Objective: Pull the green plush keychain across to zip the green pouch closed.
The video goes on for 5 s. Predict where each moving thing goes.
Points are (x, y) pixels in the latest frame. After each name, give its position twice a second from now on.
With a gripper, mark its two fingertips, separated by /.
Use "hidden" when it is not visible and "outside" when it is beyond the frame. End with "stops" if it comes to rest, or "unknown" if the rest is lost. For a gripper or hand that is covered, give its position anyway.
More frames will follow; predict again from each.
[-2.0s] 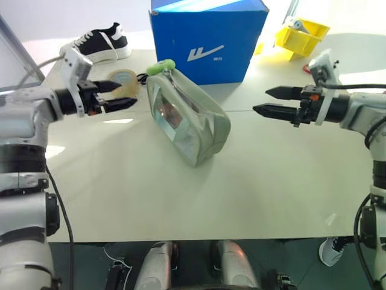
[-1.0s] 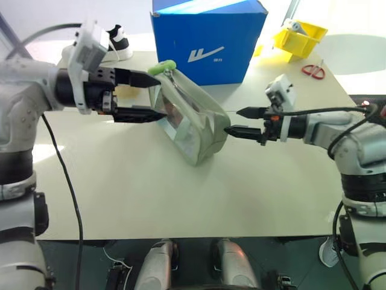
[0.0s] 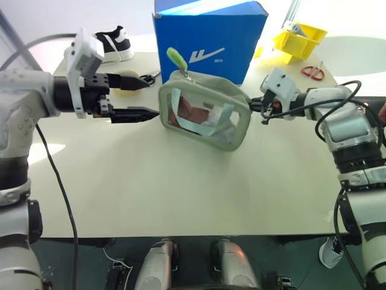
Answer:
green pouch with clear window: (205, 110) (206, 111) (204, 111) (198, 113) (190, 114) stops
green plush keychain: (177, 59) (171, 70) (169, 71) (160, 78) (148, 86) (148, 84) (148, 83) (147, 83) (149, 83) stops
left gripper: (150, 85)/(160, 113) (148, 87)/(158, 114) (148, 86)/(159, 113) (145, 87)/(157, 114) (131, 77)/(148, 99) (118, 64)/(140, 76) (123, 69)/(143, 77) (131, 72)/(147, 76) (140, 74)/(148, 75) (144, 72)/(147, 74) (145, 79)/(147, 81)
right gripper: (247, 102)/(246, 105) (245, 92)/(238, 112) (209, 90)/(201, 105) (193, 100)/(191, 105) (188, 101)/(188, 106) (195, 97)/(191, 109) (216, 94)/(209, 116) (235, 102)/(230, 115) (232, 108)/(230, 111) stops

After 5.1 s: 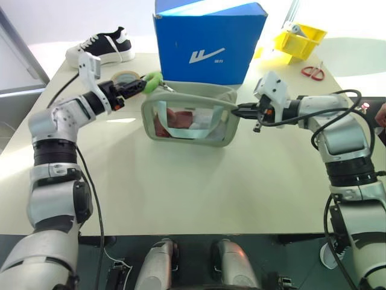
green plush keychain: (152, 82) (153, 81) (154, 76) (179, 89) (176, 93) (177, 90) (179, 89) (180, 91) (181, 91) (217, 85) (250, 100)
left gripper: (145, 82)/(147, 83) (150, 84)/(151, 86) (150, 77)/(151, 79) (171, 89)/(175, 93) (152, 87)/(163, 100) (145, 99)/(157, 111) (151, 108)/(153, 109) (153, 108)/(155, 110) stops
right gripper: (233, 109)/(230, 112) (233, 109)/(230, 112) (232, 109)/(230, 112) (231, 109)/(229, 112) (230, 109)/(228, 112) (231, 108)/(227, 113) (234, 103)/(224, 120) (194, 70)/(189, 101) (180, 85)/(177, 101) (218, 84)/(214, 89) (249, 97)/(246, 101)

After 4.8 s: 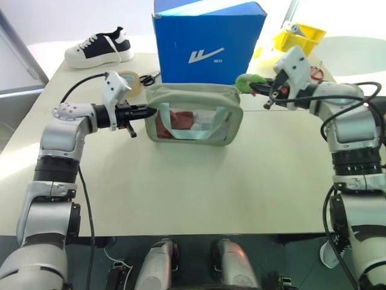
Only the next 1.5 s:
green plush keychain: (251, 83) (248, 125) (239, 134) (235, 130)
left gripper: (156, 109)/(157, 111) (155, 109)/(157, 111) (153, 109)/(154, 111) (142, 101)/(156, 121)
right gripper: (253, 81)/(249, 85) (244, 122)/(242, 125) (235, 135)/(232, 140) (272, 115)/(261, 133)

